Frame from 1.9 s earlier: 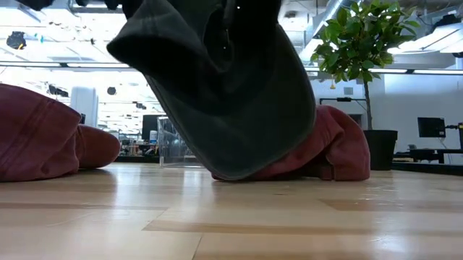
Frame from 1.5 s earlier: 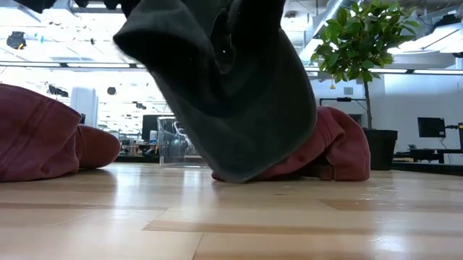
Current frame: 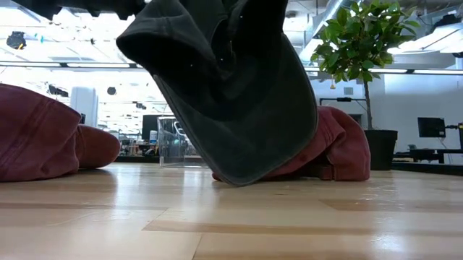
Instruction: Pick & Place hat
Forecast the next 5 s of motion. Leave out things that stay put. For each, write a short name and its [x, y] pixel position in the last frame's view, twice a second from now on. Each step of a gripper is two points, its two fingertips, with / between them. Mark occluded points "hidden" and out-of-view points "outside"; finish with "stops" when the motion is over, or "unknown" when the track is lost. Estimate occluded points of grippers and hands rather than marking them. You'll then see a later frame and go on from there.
dark gray baseball cap: [221, 75] [221, 76] [222, 79] [218, 83] [205, 83] [200, 82] [199, 81] [200, 82] [201, 82] [207, 63] [256, 30]
robot's left gripper: [196, 10]/outside [194, 8]/outside [191, 23]/[185, 0] [191, 28]/[190, 19] [181, 10]/[181, 10] [178, 15]/[178, 15] [178, 16]/[178, 15] [178, 17]/[178, 16] [180, 13]/[179, 10] [179, 9]/outside outside
robot's right gripper: outside outside outside outside [235, 6]/[235, 6] outside outside outside/[199, 6] [206, 14]/[206, 14] outside outside

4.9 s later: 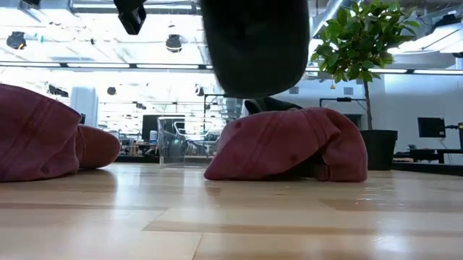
dark gray baseball cap: [255, 29] [267, 44] [271, 85] [270, 107] [276, 113] stops
robot's right gripper: outside outside [268, 50]/[268, 50] [270, 84]/[270, 84] [285, 93]/[285, 93] [278, 90]/[281, 90] [279, 86]/[283, 84] [275, 70]/[277, 68] [253, 61]/[253, 60] [269, 79]/[269, 79] [279, 98]/[279, 98]

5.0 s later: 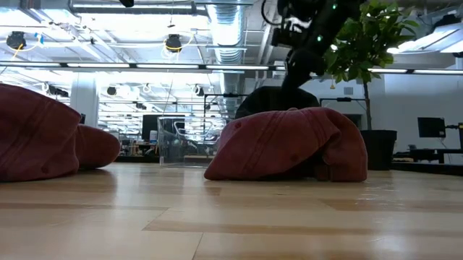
dark gray baseball cap: [278, 113] [278, 115] [279, 117] [279, 119] [279, 121] [279, 120] [279, 118] [281, 118] [282, 120] [282, 124] [282, 124]
robot's right gripper: [279, 98]/[279, 98] [278, 92]/[278, 92] [288, 92]/[288, 92] [281, 90]/[281, 90] [254, 76]/[255, 76] [277, 108]/[277, 108] [268, 127]/[268, 127] [270, 109]/[270, 109] [272, 113]/[272, 113] [271, 112]/[271, 112] [282, 114]/[282, 114]

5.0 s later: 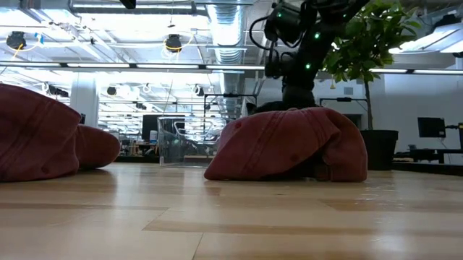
robot's left gripper: outside outside outside outside outside outside outside outside [171, 6]/outside [175, 20]/[169, 8] [176, 16]/[170, 3]
robot's right gripper: [282, 114]/[282, 114] [280, 103]/[280, 103] [277, 98]/[277, 98] [270, 98]/[270, 98] [265, 107]/[265, 107] [256, 124]/[256, 124] [265, 115]/[265, 115] [263, 90]/[263, 90] [268, 77]/[268, 77] [309, 90]/[309, 90] [329, 88]/[329, 88]

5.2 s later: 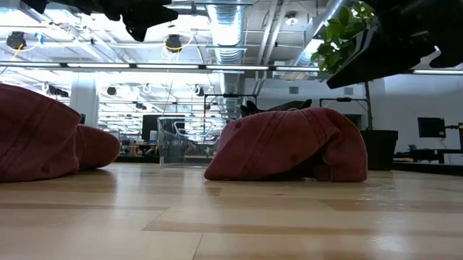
faded red baseball cap: [289, 146] [289, 146] [289, 146] [289, 146] [289, 146] [288, 145] [284, 119] [280, 59] [280, 20] [273, 17] [265, 18]
robot's left gripper: [176, 15]/[170, 2] [177, 14]/[170, 1] [177, 14]/[170, 1] [177, 13]/outside [177, 12]/outside [177, 10]/outside outside outside [201, 14]/[197, 2] [219, 34]/[218, 25] [218, 38]/[219, 30]
robot's right gripper: [328, 86]/[328, 86] [326, 81]/[326, 81] [335, 94]/[335, 94] [348, 92]/[344, 90] [331, 92]/[323, 86] [326, 125]/[322, 117] [310, 84]/[310, 84] outside outside outside outside

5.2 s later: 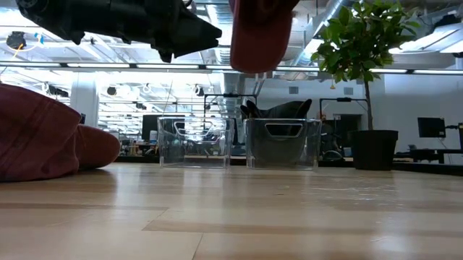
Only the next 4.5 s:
faded red baseball cap: [262, 17] [241, 27] [237, 31] [238, 31] [239, 26] [239, 22] stops
robot's left gripper: [216, 42]/[219, 34] [212, 48]/[217, 42] [208, 55]/[214, 50] [206, 56]/[213, 52] [206, 57]/[213, 52] [206, 57]/[213, 52] [205, 57]/[212, 54] [204, 58]/[211, 54] [212, 48]/[217, 41] [213, 47]/[216, 44]

